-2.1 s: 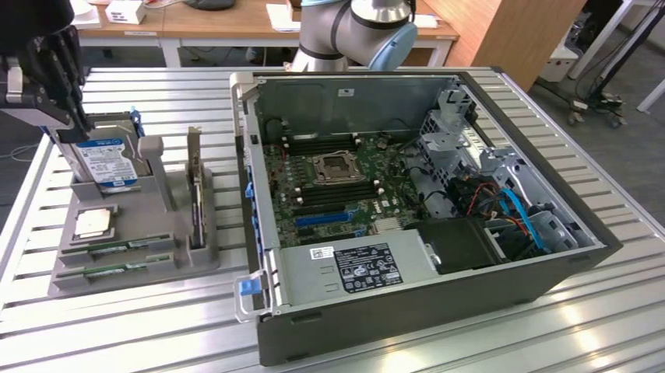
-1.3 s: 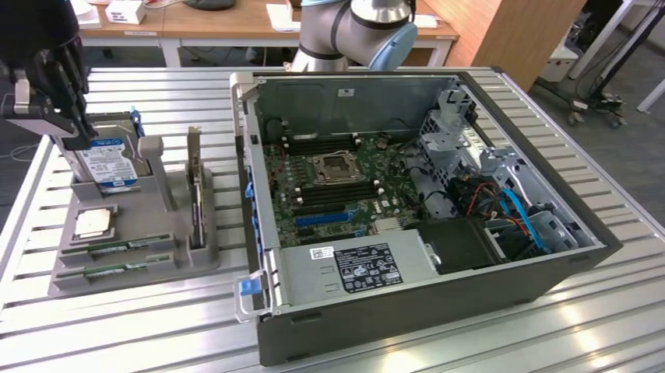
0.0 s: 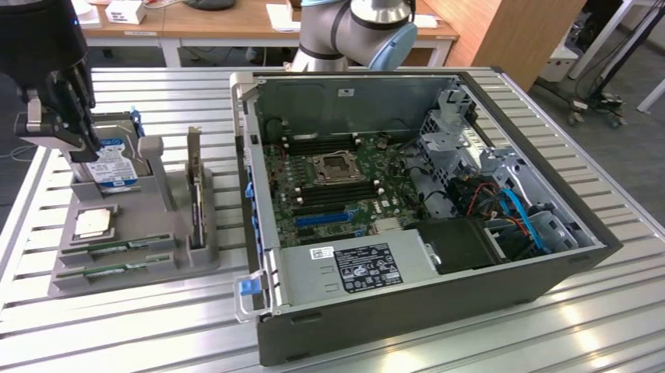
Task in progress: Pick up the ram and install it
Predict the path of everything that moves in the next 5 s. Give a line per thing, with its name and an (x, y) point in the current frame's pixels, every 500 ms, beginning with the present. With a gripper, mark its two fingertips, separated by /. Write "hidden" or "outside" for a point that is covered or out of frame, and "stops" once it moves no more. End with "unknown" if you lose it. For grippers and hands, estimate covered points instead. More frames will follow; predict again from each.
gripper: (89, 151)/(87, 159) (92, 155)/(90, 164) (93, 157)/(90, 166) (93, 157)/(90, 166) (93, 157)/(90, 166) (94, 155)/(90, 168) (94, 156)/(90, 169) (93, 158)/(89, 172) (92, 162)/(88, 176) (91, 166)/(87, 181) (90, 168)/(86, 182)

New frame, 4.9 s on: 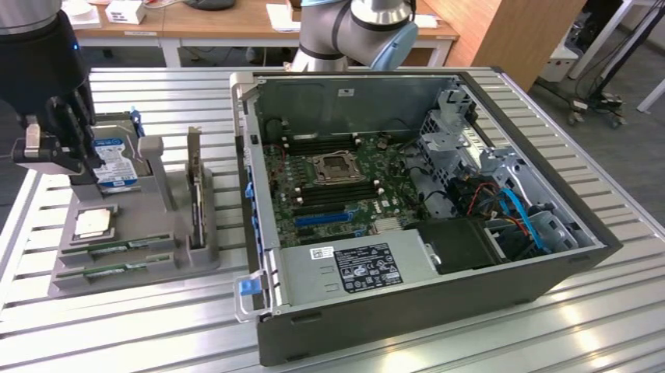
gripper: (90, 168)/(86, 182) (91, 168)/(87, 182) (93, 171)/(89, 185) (95, 175)/(91, 189) (97, 179)/(93, 193) (98, 182)/(95, 196) (99, 184)/(96, 198) (101, 186)/(97, 200) (102, 189)/(99, 203) stops

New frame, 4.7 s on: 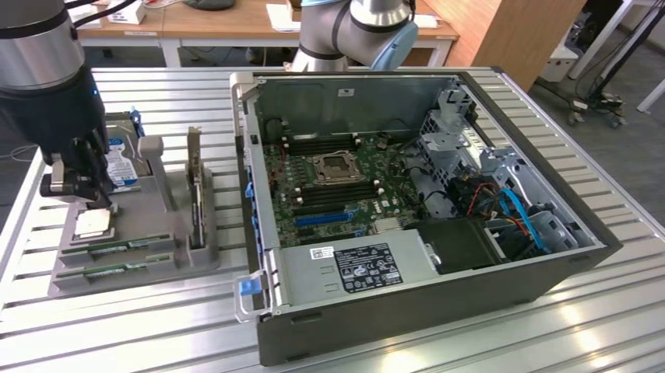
gripper: (104, 191)/(100, 205) (105, 193)/(101, 207) (105, 194)/(102, 208) (105, 195)/(102, 209) (104, 198)/(101, 213) (103, 203)/(100, 218) (102, 208)/(99, 223) (101, 213)/(98, 228) (100, 217)/(97, 232) stops

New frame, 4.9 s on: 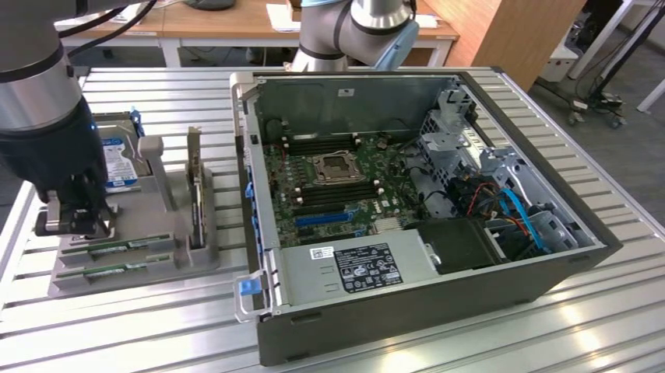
gripper: (102, 220)/(99, 235) (104, 223)/(100, 238) (105, 225)/(102, 240) (107, 227)/(104, 242) (108, 230)/(105, 245) (110, 232)/(106, 247) (111, 234)/(108, 249) (111, 235)/(108, 250) (111, 238)/(107, 253) stops

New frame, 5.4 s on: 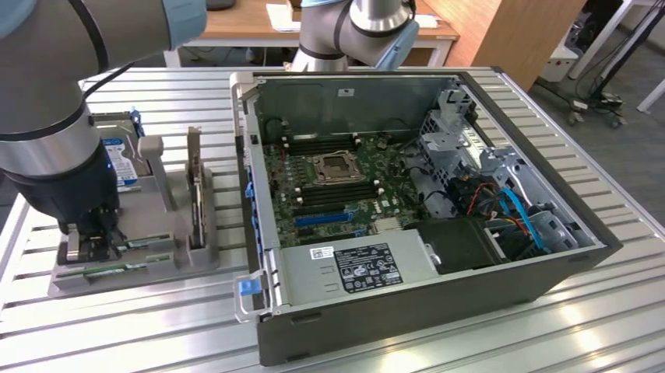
gripper: (114, 243)/(111, 258) (115, 245)/(112, 260) (116, 247)/(113, 261) (117, 248)/(114, 263) (117, 249)/(115, 264) (118, 250)/(115, 265) (119, 252)/(116, 266) stops

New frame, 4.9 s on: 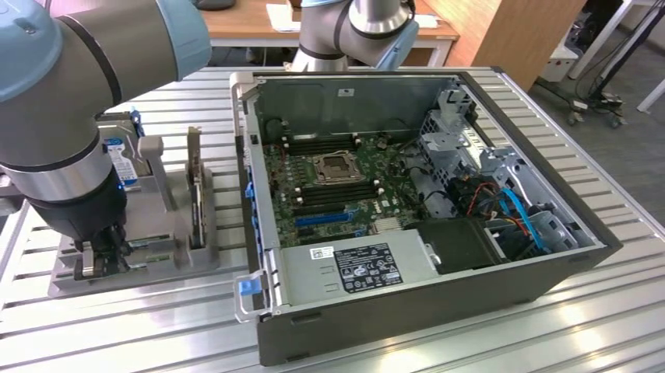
gripper: (121, 255)/(119, 270) (122, 257)/(120, 271) (122, 258)/(120, 272) (122, 258)/(120, 272) (126, 257)/(125, 271) (131, 256)/(130, 270) stops

